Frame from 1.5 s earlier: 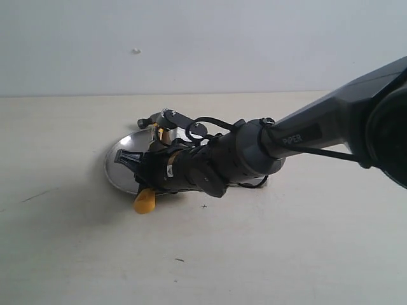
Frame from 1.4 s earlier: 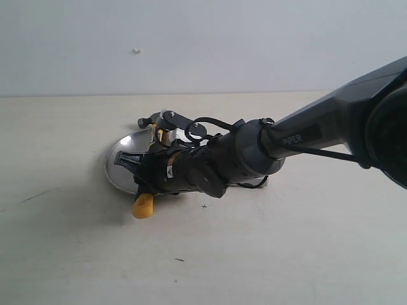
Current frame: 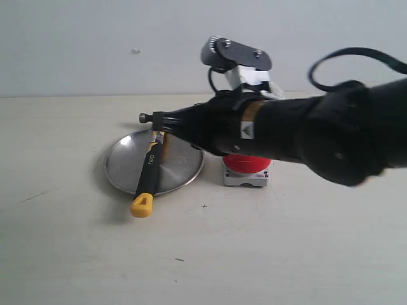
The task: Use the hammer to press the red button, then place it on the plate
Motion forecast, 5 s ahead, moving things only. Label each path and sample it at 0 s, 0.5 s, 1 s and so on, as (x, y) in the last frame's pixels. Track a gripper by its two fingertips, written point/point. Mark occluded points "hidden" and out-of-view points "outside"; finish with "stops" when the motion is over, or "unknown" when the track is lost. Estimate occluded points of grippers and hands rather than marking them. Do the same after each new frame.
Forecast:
robot's right gripper: (180, 126)/(180, 126) (282, 199)/(282, 199) (323, 274)/(324, 273) (334, 257)/(334, 257) (363, 224)/(364, 224) outside outside stops

